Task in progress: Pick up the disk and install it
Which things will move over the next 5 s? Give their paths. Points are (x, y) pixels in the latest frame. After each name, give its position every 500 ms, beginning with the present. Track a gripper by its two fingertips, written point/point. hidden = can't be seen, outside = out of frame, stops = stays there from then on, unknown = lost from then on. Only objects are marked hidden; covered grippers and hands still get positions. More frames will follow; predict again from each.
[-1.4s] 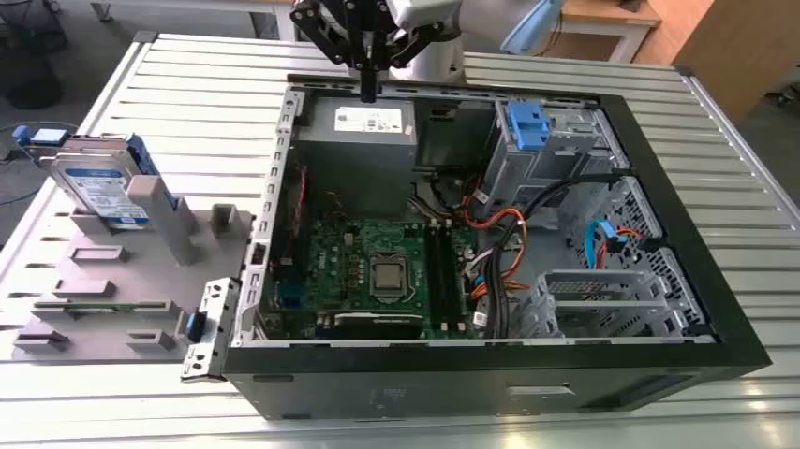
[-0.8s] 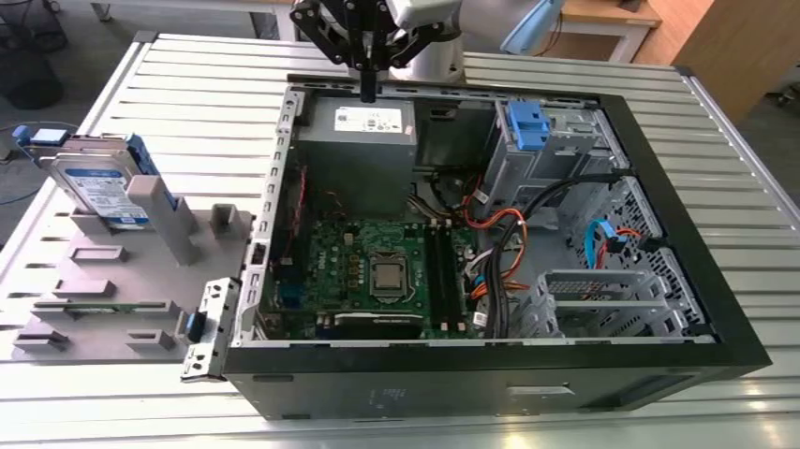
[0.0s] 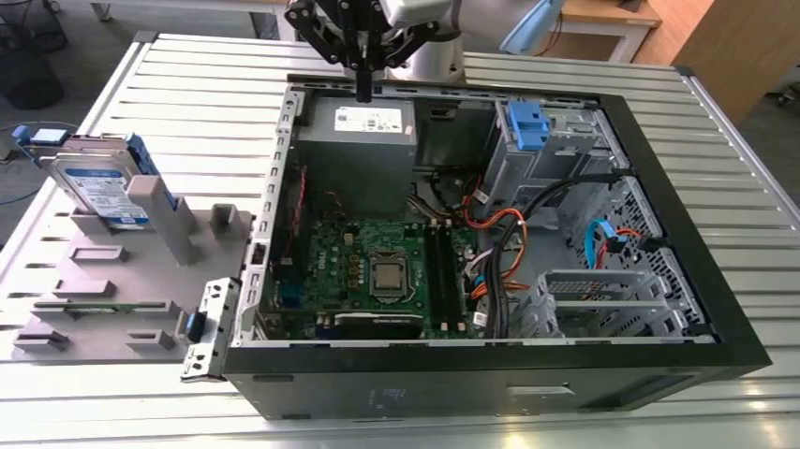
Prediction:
gripper: (365, 104)/(365, 104) (359, 104)/(359, 104) (352, 104)/(352, 104) (350, 104)/(349, 104) (349, 104)/(348, 104) (347, 104)/(346, 104) (346, 104)/(345, 104) (345, 104)/(344, 104) (343, 104)/(342, 104) (339, 104)/(338, 104) (334, 104)/(333, 104)

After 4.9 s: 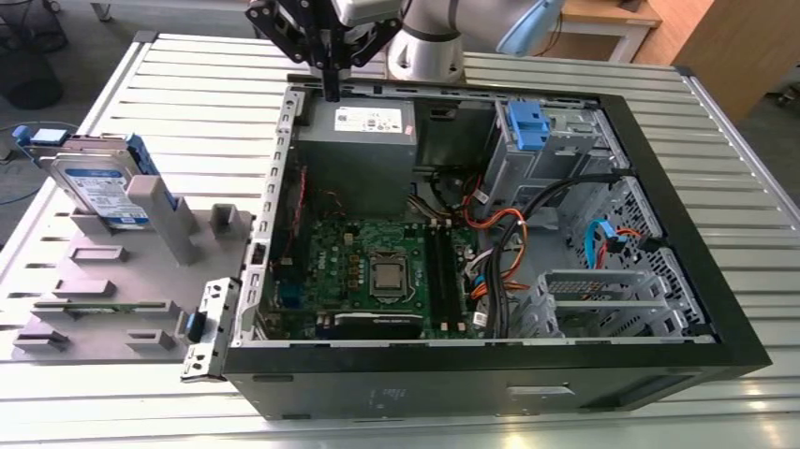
gripper: (335, 104)/(334, 104) (330, 104)/(330, 104) (327, 104)/(326, 104) (325, 104)/(324, 104) (325, 104)/(324, 104) (324, 104)/(323, 104) (318, 104)/(317, 104) (308, 104)/(307, 104) (295, 104)/(294, 104) (276, 104)/(275, 104) (257, 105)/(256, 105)

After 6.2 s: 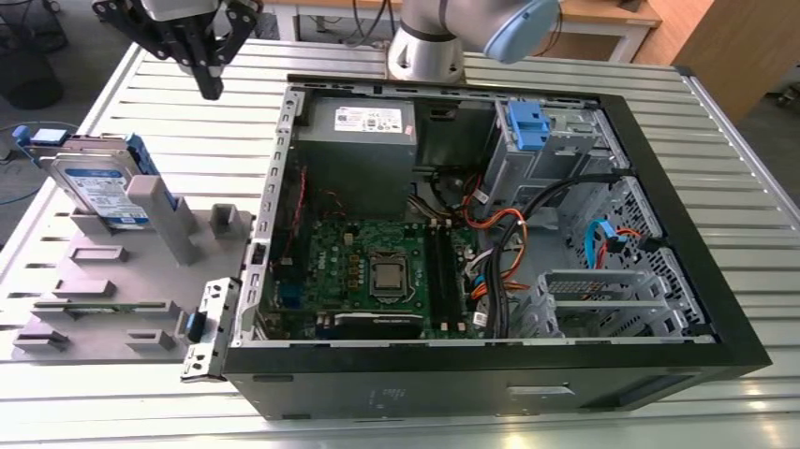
gripper: (217, 106)/(216, 106) (201, 106)/(201, 106) (185, 107)/(184, 107) (169, 108)/(169, 108) (155, 108)/(155, 108) (140, 109)/(139, 109) (122, 111)/(121, 111) (105, 113)/(104, 113) (92, 116)/(92, 116) (83, 119)/(82, 119) (77, 123)/(76, 123)

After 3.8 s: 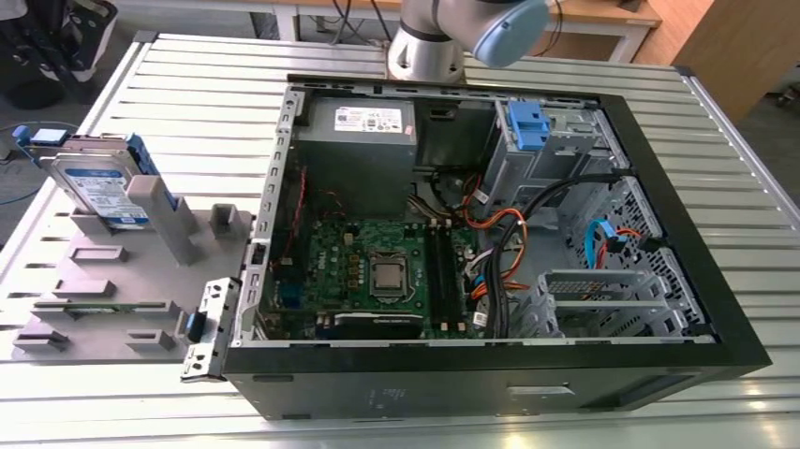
gripper: (96, 115)/(96, 115) (87, 118)/(86, 118) (78, 122)/(77, 122) (76, 123)/(76, 123) (75, 126)/(75, 126) (73, 135)/(73, 135) (76, 144)/(75, 143) (80, 149)/(79, 149) stops

